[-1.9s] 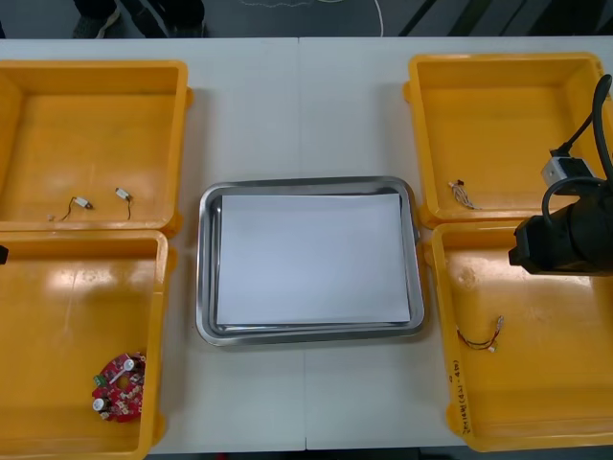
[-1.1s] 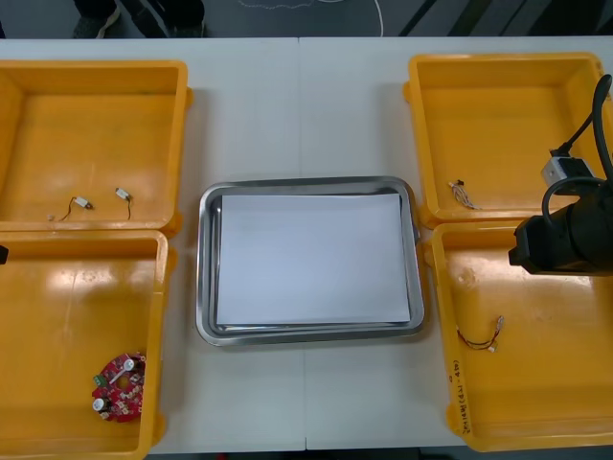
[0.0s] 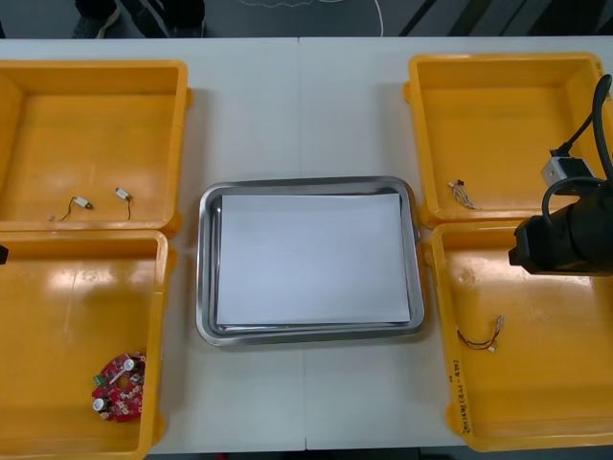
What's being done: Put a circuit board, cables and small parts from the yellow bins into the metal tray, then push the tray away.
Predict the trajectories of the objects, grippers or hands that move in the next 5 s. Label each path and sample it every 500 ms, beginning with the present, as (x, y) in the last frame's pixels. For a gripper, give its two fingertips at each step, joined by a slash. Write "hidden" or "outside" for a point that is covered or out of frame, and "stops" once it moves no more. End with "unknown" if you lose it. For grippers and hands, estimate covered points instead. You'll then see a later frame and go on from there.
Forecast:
robot's left gripper: (9, 257)/outside (9, 257)/outside (9, 257)/outside (9, 257)/outside (11, 271)/outside (29, 281)/outside (53, 305)/(16, 324) (67, 322)/(32, 347) (92, 337)/(61, 363) (105, 350)/(75, 374) (114, 357)/(82, 374)
robot's right gripper: (506, 261)/(541, 262) (506, 261)/(541, 262) (506, 261)/(541, 262) (507, 265)/(542, 266) (519, 278)/(554, 280) (508, 299)/(541, 309) (484, 311)/(515, 322) (479, 318)/(510, 329) (479, 326)/(510, 336) (473, 331)/(503, 340) (484, 334)/(489, 336)

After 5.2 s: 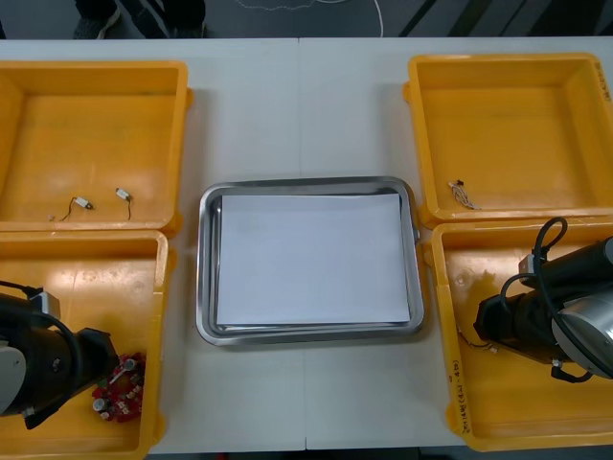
red circuit board: (122, 387) (122, 387) (122, 390) (122, 392) (111, 376) (95, 348) (78, 321) (75, 281) (116, 252) (174, 250) (203, 263)
multicolored wire harness: (474, 333) (484, 328) (504, 326) (524, 324) (532, 323) stops
robot's left gripper: (117, 360)/(87, 377) (118, 360)/(89, 378) (122, 368)/(92, 386) (112, 377)/(107, 381) (111, 377)/(105, 380) (81, 363)/(75, 366) (61, 319)/(55, 323) (55, 265)/(49, 268) (100, 230)/(94, 234) (171, 234)/(165, 237) (196, 242)/(190, 245)
robot's right gripper: (486, 334)/(488, 335) (502, 333)/(504, 334) (552, 316)/(554, 316) (568, 331)/(570, 332) (555, 332)/(584, 336) (549, 323)/(578, 315) (548, 333)/(569, 313) (528, 347)/(546, 325) (525, 354)/(542, 331) (524, 359)/(540, 335) (528, 342)/(533, 335)

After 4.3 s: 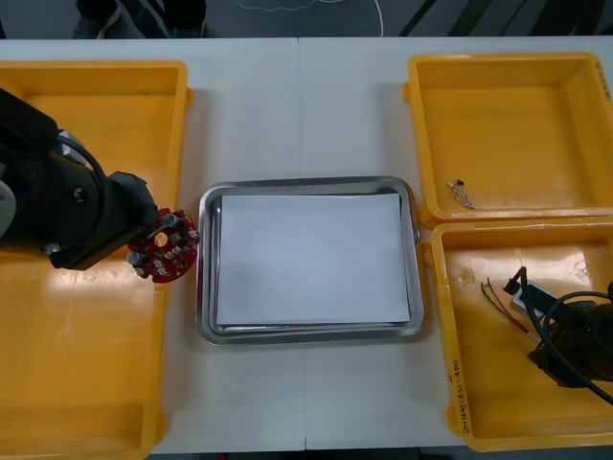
red circuit board: (163, 245) (192, 258) (220, 270) (246, 283) (255, 292) (260, 298) stops
multicolored wire harness: (532, 323) (531, 321) (530, 320) (528, 314) (514, 296) (499, 281) (484, 270) (468, 259) (457, 255) (414, 255) (364, 262)
robot's left gripper: (148, 233)/(142, 236) (189, 242)/(183, 244) (211, 253)/(205, 255) (237, 262)/(231, 263) (248, 275)/(243, 275) (253, 277)/(245, 278) (265, 276)/(234, 278) (251, 249)/(218, 252) (232, 204)/(197, 211) (170, 180)/(134, 188) (103, 165)/(65, 169)
robot's right gripper: (526, 358)/(542, 334) (524, 353)/(539, 331) (530, 338)/(530, 337) (529, 337)/(529, 337) (521, 318)/(522, 318) (493, 305)/(493, 305) (469, 289)/(470, 289) (452, 272)/(453, 272) (448, 272)/(449, 272) (411, 275)/(412, 275) (366, 273)/(366, 272)

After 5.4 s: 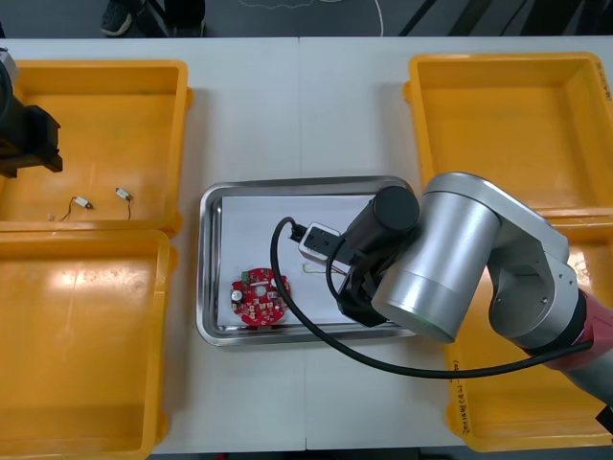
small wired motor: (79, 204) (79, 204) (79, 204) (79, 204) (79, 204) (79, 204) (79, 204) (77, 209) (55, 195) (33, 180) (11, 166)
robot's left gripper: (61, 168)/(23, 173) (54, 165)/(18, 170) (62, 169)/(29, 172) (74, 177)/(44, 181) (92, 181)/(63, 186) (103, 196)/(75, 200) (104, 202)/(76, 206) (94, 204)/(87, 205) (92, 197)/(85, 198) (61, 164)/(54, 166) (32, 158)/(24, 159)
robot's right gripper: (355, 285)/(356, 285) (348, 290)/(349, 289) (346, 295)/(346, 294) (344, 305)/(352, 275) (345, 297)/(353, 267) (380, 253)/(394, 224) (411, 193)/(435, 170) (437, 177)/(467, 163) (463, 172)/(493, 162) (468, 178)/(495, 167) (459, 183)/(485, 172)

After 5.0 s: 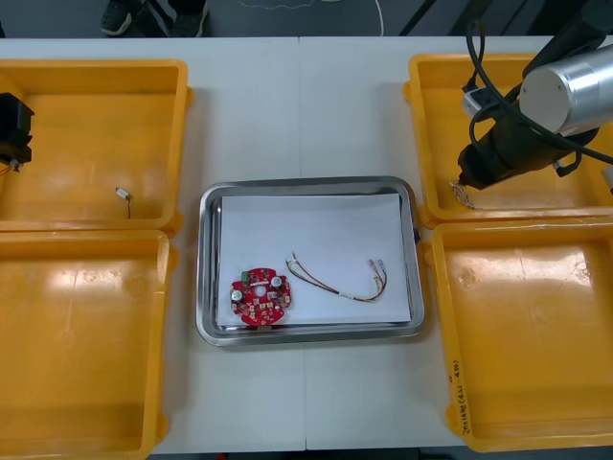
small wired motor: (11, 166) (63, 169) (123, 182) (183, 195) (224, 208) (236, 220) (247, 230) (254, 227) stops
twisted gray cable: (463, 195) (463, 195) (463, 195) (463, 195) (463, 195) (463, 195) (469, 192) (502, 172) (507, 170) stops
robot's left gripper: (32, 158)/(24, 159) (79, 159)/(70, 162) (136, 161)/(128, 164) (202, 182)/(194, 183) (249, 206)/(241, 207) (256, 226)/(249, 226) (262, 226)/(241, 227) (267, 224)/(237, 226) (254, 183)/(221, 187) (211, 140)/(176, 146) (150, 133)/(115, 141)
robot's right gripper: (459, 183)/(485, 172) (449, 183)/(474, 173) (444, 189)/(469, 181) (441, 196)/(466, 190) (439, 200)/(464, 195) (451, 198)/(451, 197) (454, 187)/(455, 187) (483, 140)/(484, 140) (500, 127)/(500, 127) (502, 131)/(502, 131) (484, 143)/(512, 143)

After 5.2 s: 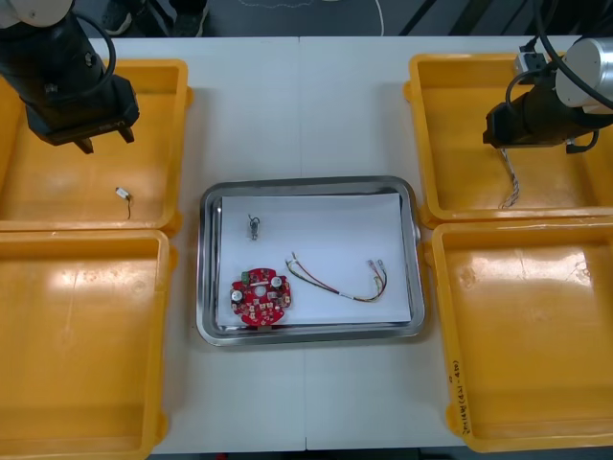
small wired motor: (125, 198) (125, 198) (125, 198) (125, 198) (125, 198) (125, 198) (125, 198) (126, 198) (118, 195) (93, 177) (75, 159)
twisted gray cable: (509, 169) (509, 169) (509, 169) (509, 169) (506, 169) (504, 170) (499, 168) (482, 155) (464, 159) (448, 178) (437, 195)
robot's left gripper: (131, 141)/(96, 150) (117, 152)/(84, 164) (120, 157)/(88, 168) (127, 181)/(97, 190) (134, 185)/(105, 194) (147, 185)/(119, 193) (144, 188)/(116, 197) (149, 191)/(124, 198) (140, 192)/(133, 194) (106, 161)/(98, 163) (100, 136)/(92, 139)
robot's right gripper: (482, 140)/(509, 139) (495, 165)/(521, 162) (495, 172)/(521, 168) (495, 171)/(521, 169) (493, 171)/(518, 169) (500, 169)/(500, 169) (493, 173)/(493, 173) (475, 152)/(476, 152) (452, 152)/(453, 152) (443, 167)/(444, 167) (412, 183)/(412, 183)

